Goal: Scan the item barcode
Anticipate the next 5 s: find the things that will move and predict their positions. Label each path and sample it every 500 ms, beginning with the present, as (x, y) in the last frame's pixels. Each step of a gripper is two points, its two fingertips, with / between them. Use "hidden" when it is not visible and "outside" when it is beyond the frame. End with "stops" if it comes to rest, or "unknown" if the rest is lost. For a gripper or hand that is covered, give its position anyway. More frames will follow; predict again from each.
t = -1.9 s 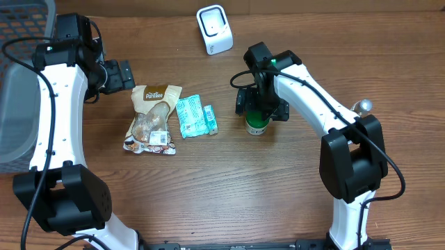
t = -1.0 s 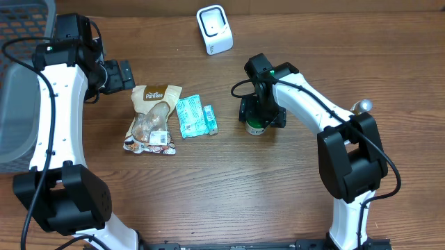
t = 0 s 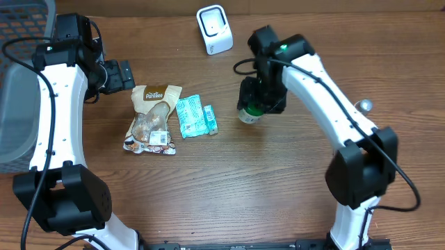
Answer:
white jar with green lid: (253, 110) (248, 128) (231, 122) (232, 41) hidden (226, 4) (227, 8) (234, 5) (267, 18) (300, 73) (305, 101)
robot's right gripper: (241, 108)/(262, 111) (235, 125)/(253, 133) (220, 116)/(235, 127) (227, 45)/(244, 45) outside (218, 5)/(234, 4) (219, 15)/(235, 13) (219, 4)/(235, 1) (250, 11)/(270, 10) (295, 80)/(315, 83) (299, 101)/(318, 103)

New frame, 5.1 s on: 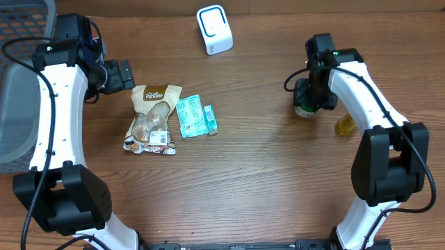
robot's right gripper: (299, 104)/(318, 106) (294, 106)/(322, 108) (302, 63)/(337, 68) (358, 70)/(393, 91) (345, 103)/(375, 120) (345, 103)/(373, 120) (351, 110)/(364, 117) (346, 107)/(376, 117) (332, 49)/(360, 58) (227, 89)/(252, 84) (197, 125)/(218, 115)

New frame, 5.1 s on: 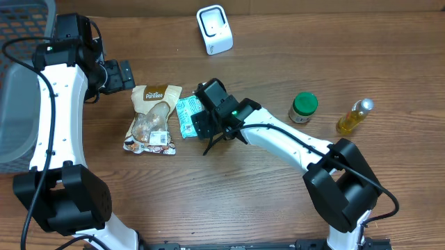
small teal tissue pack: hidden hidden hidden hidden hidden hidden hidden hidden hidden (254, 103) (249, 117)
robot's right gripper: (198, 125)/(219, 115) (202, 123)/(215, 117) (231, 111)/(237, 109) (252, 118)/(261, 115) (249, 114)/(260, 110) (253, 125)/(262, 122) (255, 123)/(263, 120) (255, 123)/(262, 120) (261, 124)/(262, 124) (269, 96)/(269, 96) (249, 129)/(250, 128)

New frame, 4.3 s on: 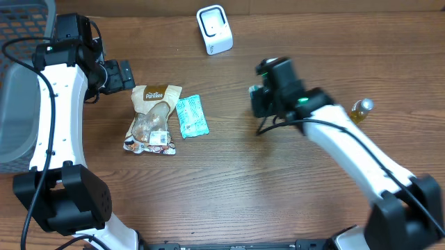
small teal tissue pack: (256, 97) (251, 112) (246, 126) (244, 132) hidden hidden (238, 132) hidden (234, 130) stops
robot's right gripper: (260, 99)/(260, 99) (263, 115)/(263, 115) (242, 122)/(254, 119) (271, 129)/(271, 129) (236, 149)/(236, 149) (250, 126)/(250, 126) (253, 147)/(253, 147) (221, 134)/(222, 134) (252, 100)/(252, 100) (238, 102)/(238, 102) (252, 144)/(254, 144)

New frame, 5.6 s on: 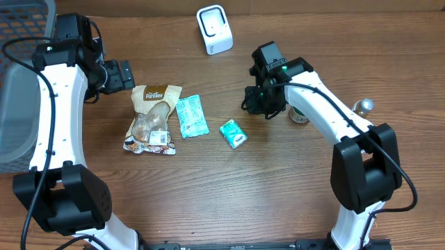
small teal tissue pack: (233, 133) (233, 134) (231, 135) (231, 135) (232, 137) (232, 137) (232, 137) (232, 137) (232, 137) (252, 114) (251, 111)
robot's right gripper: (251, 110)/(254, 110) (248, 140)/(251, 140) (245, 136)/(251, 136) (236, 127)/(243, 127) (237, 135)/(243, 135) (236, 136)/(242, 135) (237, 135)/(243, 135) (234, 135)/(241, 135) (238, 135)/(239, 135) (258, 112)/(258, 112) (259, 109)/(259, 109)

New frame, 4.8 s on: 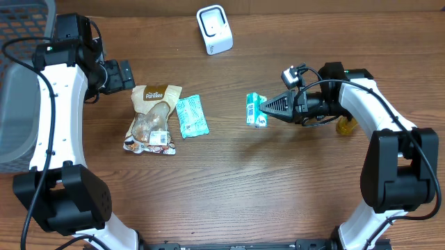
small teal tissue pack: (256, 110) (245, 112) (238, 52) (232, 3) (216, 3) (218, 14) (217, 14) (252, 73) (286, 132) (296, 143) (296, 143)
robot's right gripper: (261, 109)/(261, 109) (249, 109)/(249, 109) (244, 63)/(244, 63) outside (220, 10)/(220, 10) (218, 17)/(218, 17) (223, 19)/(223, 19) (289, 84)/(289, 84) (296, 135)/(296, 135) (285, 119)/(305, 117) (222, 93)/(246, 89)

